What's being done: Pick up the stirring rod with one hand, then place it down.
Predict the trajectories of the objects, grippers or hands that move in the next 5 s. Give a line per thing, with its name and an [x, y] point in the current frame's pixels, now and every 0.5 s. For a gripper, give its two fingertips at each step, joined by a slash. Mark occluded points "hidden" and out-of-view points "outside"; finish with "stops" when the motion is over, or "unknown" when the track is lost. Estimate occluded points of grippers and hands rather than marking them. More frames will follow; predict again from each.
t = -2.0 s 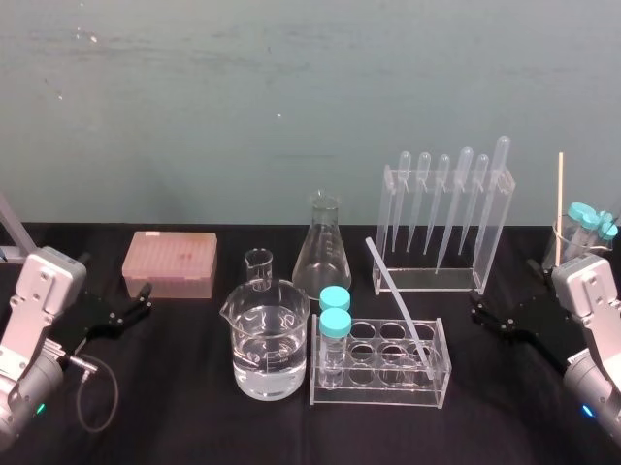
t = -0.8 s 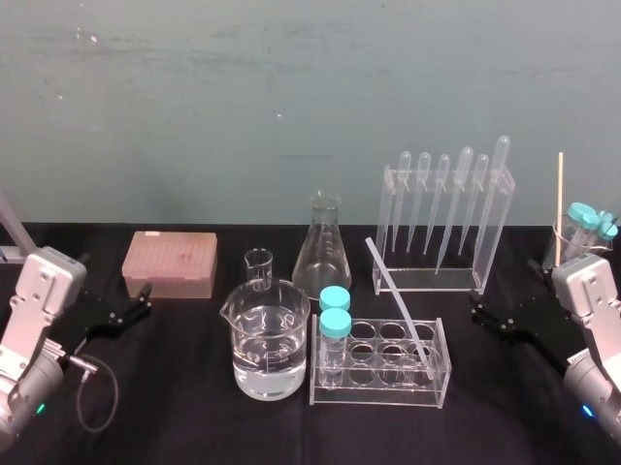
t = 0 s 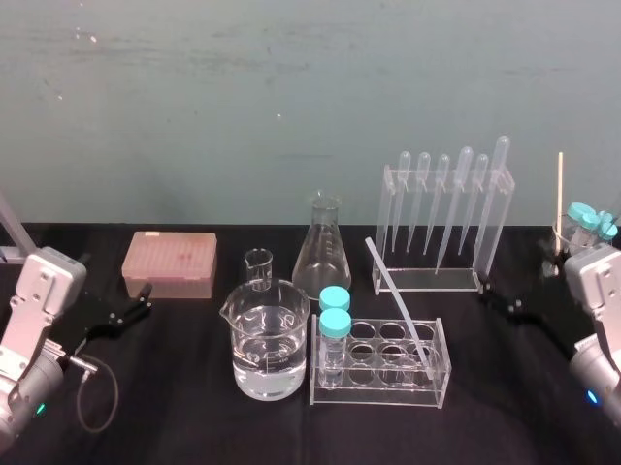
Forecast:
translucent plastic stirring rod: [403, 308] [403, 308] [403, 308] [403, 308] [403, 308] [405, 296] [410, 276] [417, 257] [427, 242] [438, 226] [444, 217]
robot's right gripper: [480, 265]/[536, 239] [419, 222]/[474, 183] [368, 256]/[411, 219] [361, 271]/[399, 238] [364, 267]/[398, 238] [373, 259]/[390, 245] [386, 251]/[389, 249] [407, 170]/[410, 168] [437, 146]/[441, 143] [437, 171]/[441, 168] [437, 169]/[440, 166]

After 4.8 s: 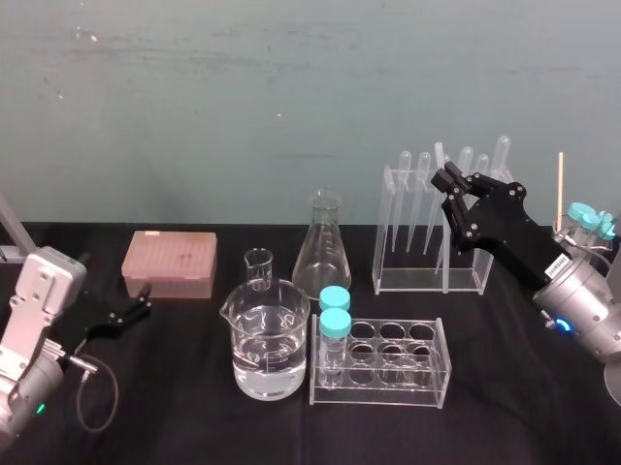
translucent plastic stirring rod: [444, 217] [444, 217] [444, 217] [444, 217] [444, 217] [444, 217] [444, 217] [444, 217] [444, 217] [443, 221] [433, 236]
robot's right gripper: [437, 170]/[441, 167] [437, 169]/[440, 166] [437, 169]/[440, 166] [437, 169]/[440, 166] [437, 169]/[440, 166] [437, 169]/[440, 166] [437, 169]/[440, 166] [437, 169]/[440, 166] [437, 169]/[440, 166] [436, 171]/[440, 168] [421, 187]/[424, 184]

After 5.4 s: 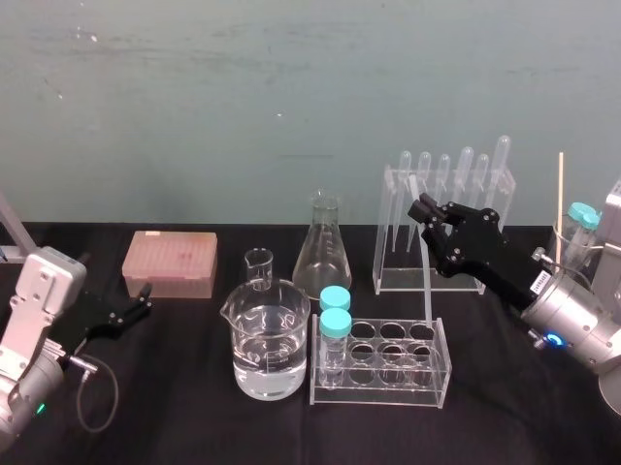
translucent plastic stirring rod: [423, 251] [410, 265] [403, 282] [402, 292] [402, 300] [402, 307] stops
robot's right gripper: [413, 202]/[416, 199] [394, 220]/[397, 217] [386, 235]/[388, 232] [375, 253]/[378, 250] [376, 254]/[378, 251] [367, 258]/[380, 241] [359, 264]/[387, 230] [405, 177]/[453, 146] [441, 252]/[489, 225] stops

